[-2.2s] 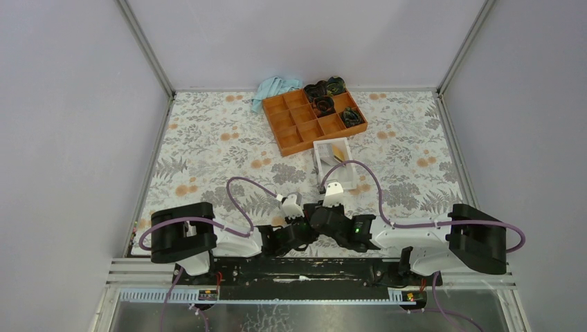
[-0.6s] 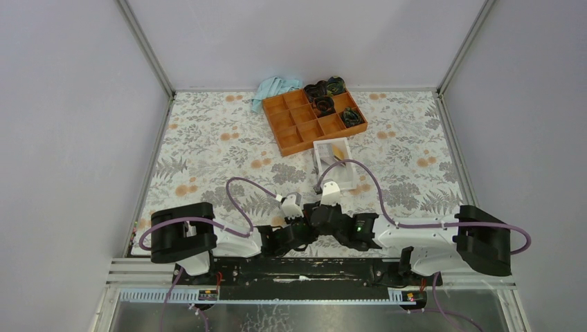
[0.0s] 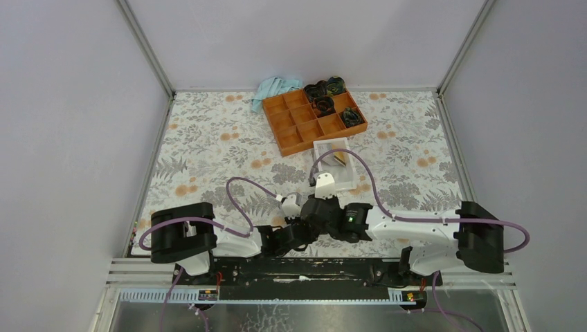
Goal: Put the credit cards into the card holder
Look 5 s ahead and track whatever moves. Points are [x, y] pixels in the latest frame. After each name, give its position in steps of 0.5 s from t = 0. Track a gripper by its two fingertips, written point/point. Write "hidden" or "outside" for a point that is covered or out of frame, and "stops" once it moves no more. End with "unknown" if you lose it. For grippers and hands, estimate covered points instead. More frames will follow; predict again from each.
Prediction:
robot's left gripper: [321, 227]/[321, 227] [321, 227]/[321, 227] [321, 227]/[321, 227] [321, 227]/[321, 227] [320, 227]/[321, 227] [314, 226]/[321, 226] [310, 227]/[323, 227] [308, 224]/[324, 225] [298, 218]/[310, 217] [287, 222]/[295, 221] [293, 220]/[299, 219]

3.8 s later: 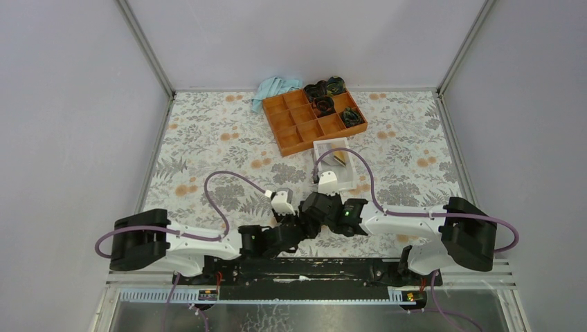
robot's left gripper: [304, 220]/[320, 220] [289, 222]/[296, 221] [291, 220]/[297, 219] [298, 220]/[303, 219] [302, 221]/[306, 220] stops

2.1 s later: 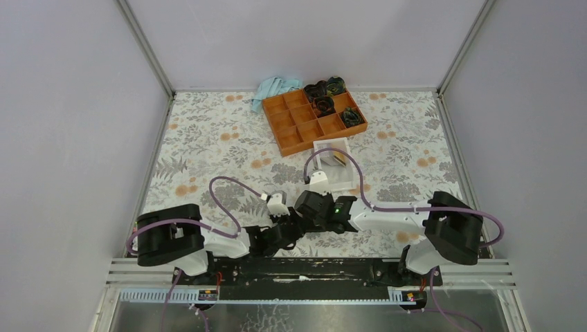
robot's left gripper: [303, 221]/[307, 220] [303, 221]/[307, 221] [304, 221]/[308, 221] [304, 221]/[308, 221] [304, 221]/[308, 221] [305, 221]/[309, 221] [307, 221]/[310, 221] [309, 221]/[312, 221] [314, 221]/[318, 220] [315, 221]/[319, 221] [316, 220]/[325, 221]
robot's right gripper: [320, 210]/[320, 210] [319, 211]/[319, 211] [319, 212]/[319, 212] [319, 212]/[319, 212] [316, 212]/[316, 212] [318, 213]/[318, 213] [320, 213]/[320, 213] [322, 214]/[322, 214] [331, 215]/[332, 215] [336, 214]/[341, 215] [337, 211]/[342, 210]

